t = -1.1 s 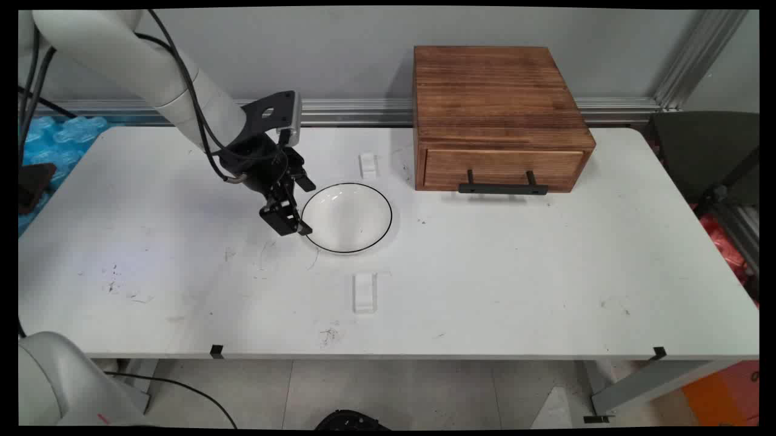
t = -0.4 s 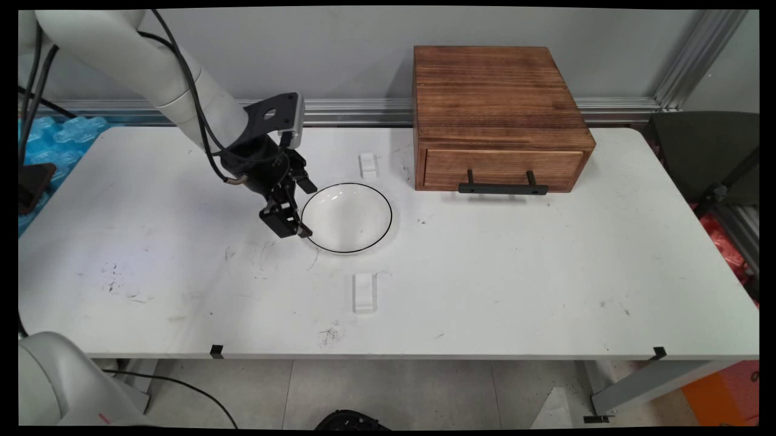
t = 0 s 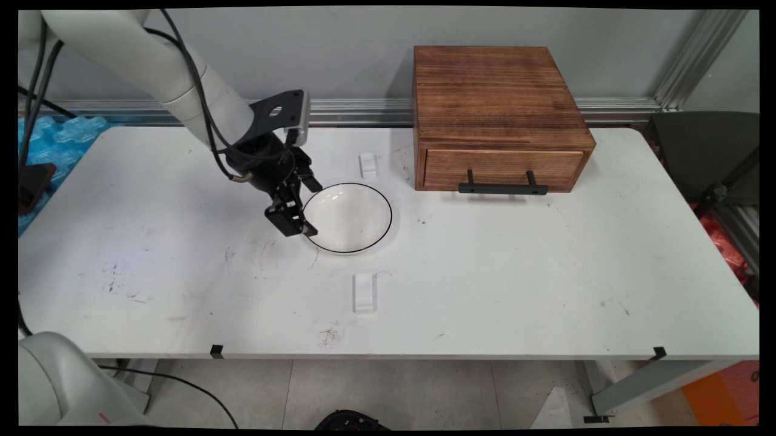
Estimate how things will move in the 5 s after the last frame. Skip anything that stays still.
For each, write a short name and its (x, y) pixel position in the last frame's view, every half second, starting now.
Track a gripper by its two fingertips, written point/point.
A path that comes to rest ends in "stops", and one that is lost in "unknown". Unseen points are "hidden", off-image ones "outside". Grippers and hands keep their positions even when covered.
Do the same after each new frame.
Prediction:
black robot gripper: (315, 233)/(320, 189) (328, 227)/(331, 183) (359, 216)/(360, 173) (421, 193)/(418, 152) (473, 179)/(468, 138) (489, 188)/(483, 147) (498, 203)/(491, 161) (503, 214)/(496, 172) (503, 219)/(496, 178) (502, 226)/(496, 184) (504, 233)/(498, 190)

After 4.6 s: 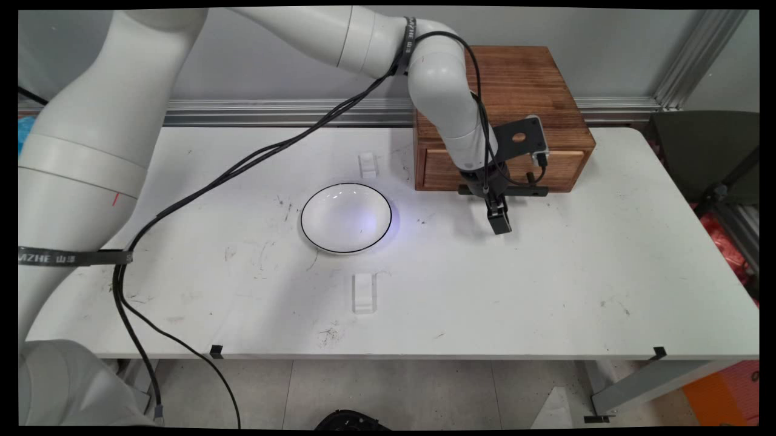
wooden drawer with black handle: (495, 133) (496, 137) (497, 142) (498, 148) (500, 155) (501, 161) (503, 169) (505, 179) (508, 188) (510, 197) (512, 206)
metal fork: hidden hidden hidden hidden hidden hidden hidden (493, 163) (496, 172) (498, 181) (500, 189)
black robot gripper: (502, 228)/(496, 185) (505, 234)/(498, 191) (508, 240)/(501, 197) (510, 248)/(502, 205) (512, 257)/(503, 213) (512, 266)/(503, 221) (513, 279)/(505, 232) (515, 294)/(507, 246) (515, 309)/(507, 260) (515, 325)/(507, 274) (515, 342)/(507, 288)

